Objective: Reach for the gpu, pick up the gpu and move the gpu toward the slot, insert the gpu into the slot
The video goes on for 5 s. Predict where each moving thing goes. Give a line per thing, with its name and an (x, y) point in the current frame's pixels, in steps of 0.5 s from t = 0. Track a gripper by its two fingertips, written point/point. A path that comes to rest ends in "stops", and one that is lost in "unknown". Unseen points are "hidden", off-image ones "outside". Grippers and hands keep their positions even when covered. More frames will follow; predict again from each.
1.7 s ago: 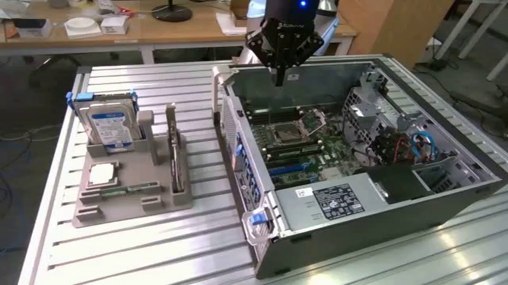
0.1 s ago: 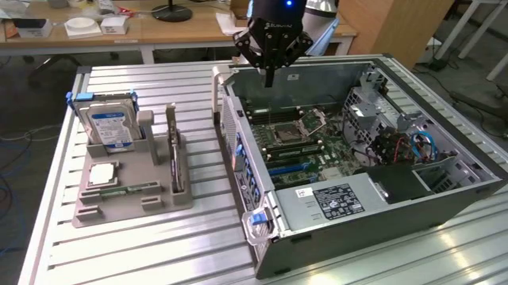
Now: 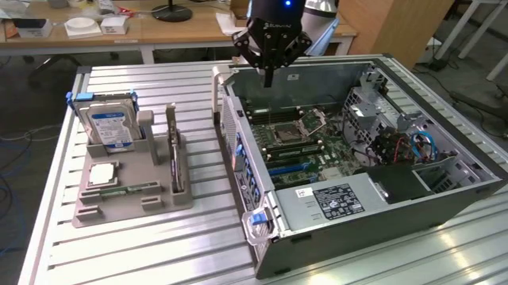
gripper: (266, 86)/(266, 86) (262, 86)/(262, 86) (258, 87)/(258, 87) (254, 87)/(254, 87) (250, 87)/(250, 87) (245, 88)/(244, 88) (237, 89)/(237, 89) (229, 89)/(229, 89) (220, 90)/(220, 90) (213, 91)/(212, 91) (205, 92)/(205, 92)

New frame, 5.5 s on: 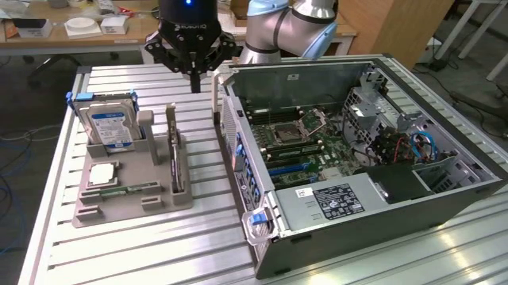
gripper: (197, 92)/(197, 92) (190, 93)/(190, 93) (182, 94)/(182, 94) (175, 94)/(175, 94) (168, 95)/(168, 95) (161, 96)/(161, 96) (155, 96)/(155, 96) (155, 96)/(155, 96) (156, 96)/(154, 96) (163, 96)/(147, 97) (167, 96)/(143, 99)

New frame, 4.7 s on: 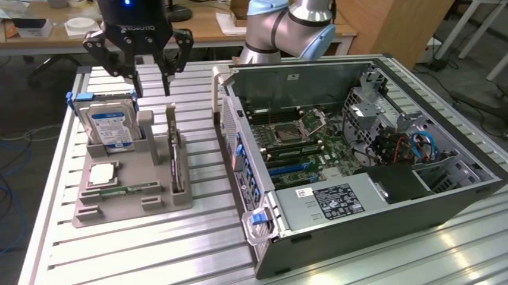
gripper: (166, 95)/(144, 97) (167, 98)/(143, 100) (168, 102)/(144, 105) (168, 106)/(145, 109) (169, 110)/(145, 113) (169, 114)/(146, 117) (170, 117)/(147, 121) (171, 121)/(148, 125) (171, 124)/(149, 127) (172, 126)/(149, 129) (174, 130)/(152, 132)

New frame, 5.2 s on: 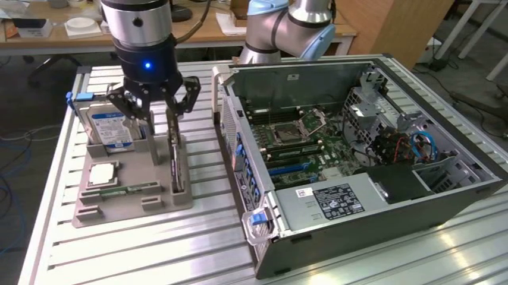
gripper: (176, 130)/(154, 133) (177, 133)/(156, 136) (178, 136)/(157, 138) (179, 139)/(158, 141) (179, 142)/(159, 144) (180, 145)/(160, 148) (181, 149)/(160, 151) (181, 152)/(161, 155) (184, 154)/(164, 156) stops

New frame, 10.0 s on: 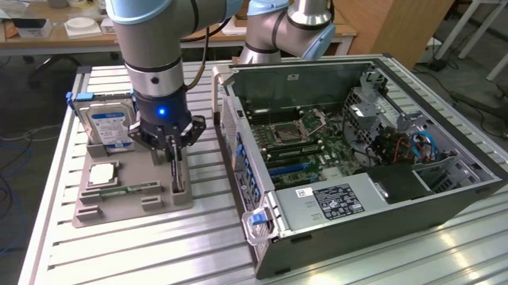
graphics card: (175, 154) (175, 154) (175, 153) (175, 152) (175, 151) (174, 149) (173, 147) (173, 144) (172, 141) (171, 139) (171, 137)
gripper: (181, 159)/(169, 161) (179, 159)/(171, 160) (179, 159)/(171, 160) (179, 159)/(171, 160) (179, 158)/(171, 159) (179, 155)/(170, 156) (178, 153)/(170, 154) (178, 151)/(169, 152) (177, 147)/(169, 148) stops

